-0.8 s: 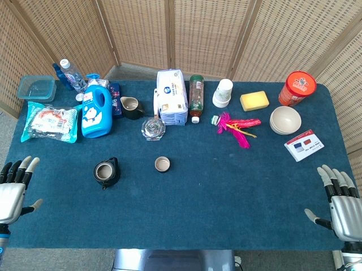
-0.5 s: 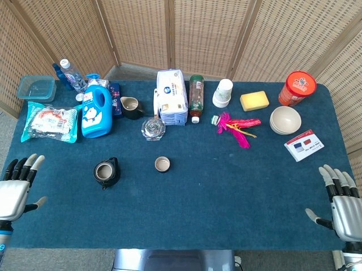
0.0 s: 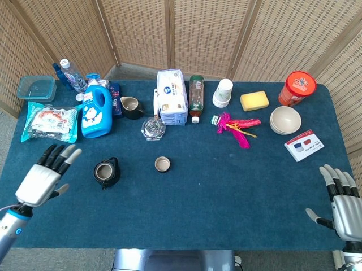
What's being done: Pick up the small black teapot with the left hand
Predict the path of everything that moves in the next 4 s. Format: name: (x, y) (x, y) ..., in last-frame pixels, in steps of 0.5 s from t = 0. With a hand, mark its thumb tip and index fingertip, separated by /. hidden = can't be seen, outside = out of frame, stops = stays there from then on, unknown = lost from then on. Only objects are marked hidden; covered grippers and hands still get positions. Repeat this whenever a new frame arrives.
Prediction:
small black teapot: (107, 173) (107, 173) (107, 173) (108, 174) (105, 168) (104, 155) (117, 155) (124, 159) (125, 161)
left robot hand: (68, 185)/(80, 150) (99, 177)/(113, 155) (123, 171)/(140, 160) (126, 169)/(128, 164) (122, 158)/(112, 160) (116, 140)/(106, 147) (122, 132)/(113, 144) (132, 131)/(123, 145) (138, 135)/(128, 148)

